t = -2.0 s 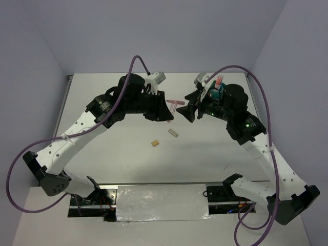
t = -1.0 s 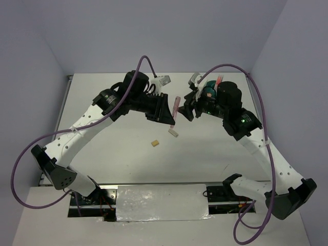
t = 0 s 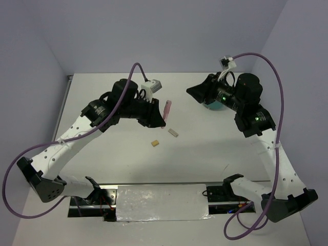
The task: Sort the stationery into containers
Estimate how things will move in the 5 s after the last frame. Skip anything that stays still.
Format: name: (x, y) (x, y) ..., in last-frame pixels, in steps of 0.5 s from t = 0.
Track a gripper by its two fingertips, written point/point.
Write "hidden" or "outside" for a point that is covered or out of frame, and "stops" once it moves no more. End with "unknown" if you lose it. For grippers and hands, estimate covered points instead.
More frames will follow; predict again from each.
pink pen-like stationery item: (166, 113) (165, 110) (166, 111) (168, 111) (167, 111) (167, 111) (166, 111) (165, 113) (165, 109) (165, 108) (167, 106)
robot's left gripper: (162, 121)/(165, 123) (159, 118)/(162, 121) (161, 119)/(164, 122) (161, 118)/(164, 122) (162, 118)/(165, 121) (162, 117)/(165, 120) (162, 116)/(165, 120) (160, 120)/(163, 123) (161, 114)/(164, 117) stops
robot's right gripper: (187, 89)/(191, 88) (180, 80)/(180, 80) (165, 93)/(165, 93) (167, 88)/(167, 88) (173, 78)/(173, 78) (158, 97)/(158, 97) (168, 78)/(168, 78) (158, 101)/(158, 101) (171, 85)/(179, 87) (162, 98)/(168, 100) (164, 102)/(165, 103)

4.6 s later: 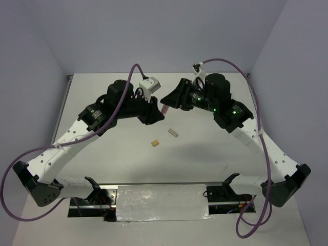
pink pen-like stationery item: (165, 108) (168, 106) (198, 89) (206, 87) (207, 89) stops
grey rectangular eraser: (173, 133) (173, 133) (173, 133) (173, 133) (173, 133) (173, 133) (173, 133) hidden (173, 133) (173, 133) (201, 109)
robot's left gripper: (161, 113)/(164, 117) (156, 108)/(168, 118) (138, 118)/(155, 125) (137, 125)/(153, 132) (140, 127)/(155, 134) (138, 125)/(154, 132) (117, 120)/(135, 119) (124, 125)/(141, 125) stops
robot's right gripper: (161, 100)/(167, 101) (165, 100)/(167, 101) (205, 82)/(207, 81) (208, 77)/(210, 77) (206, 81)/(210, 81) (203, 79)/(212, 79) (166, 113)/(174, 109) (171, 138)/(177, 133) (169, 133)/(175, 128) (169, 134)/(171, 132) (212, 96)/(214, 97)

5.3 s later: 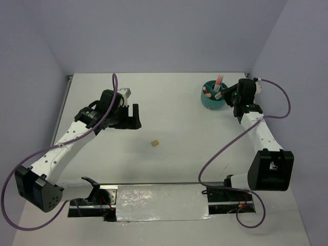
small tan eraser: (155, 143) (155, 143) (155, 143) (155, 143) (155, 143) (155, 143) (155, 143) (155, 143) (155, 143) hidden (216, 97)
robot's left gripper: (123, 124)/(140, 125) (124, 122)/(140, 123) (124, 120)/(141, 122) (123, 120)/(140, 122) (123, 120)/(140, 122) (106, 124)/(124, 120) (96, 129)/(114, 123) (98, 133)/(116, 127) (99, 132)/(117, 127) (103, 131)/(121, 127) (103, 130)/(121, 128)
robot's right gripper: (222, 91)/(224, 94) (226, 86)/(226, 88) (226, 89)/(227, 92) (223, 94)/(223, 96) (221, 91)/(222, 98) (171, 81)/(182, 87) (147, 148)/(156, 141) (150, 147)/(158, 140) (153, 144)/(157, 142) (206, 96)/(211, 96) (215, 96)/(220, 96)

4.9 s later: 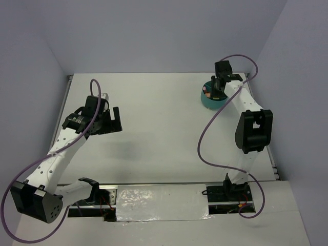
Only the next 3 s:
robot's left gripper: (103, 130)/(121, 128) (103, 127)/(121, 125) (104, 124)/(122, 122) (91, 90)/(111, 86) (80, 111)/(100, 104) (74, 117)/(95, 110) (74, 117)/(95, 110)
robot's right gripper: (214, 97)/(219, 97) (214, 97)/(219, 97) (213, 96)/(222, 97) (218, 83)/(236, 87) (234, 108)/(255, 111) (235, 112)/(257, 116) (235, 113)/(257, 117)

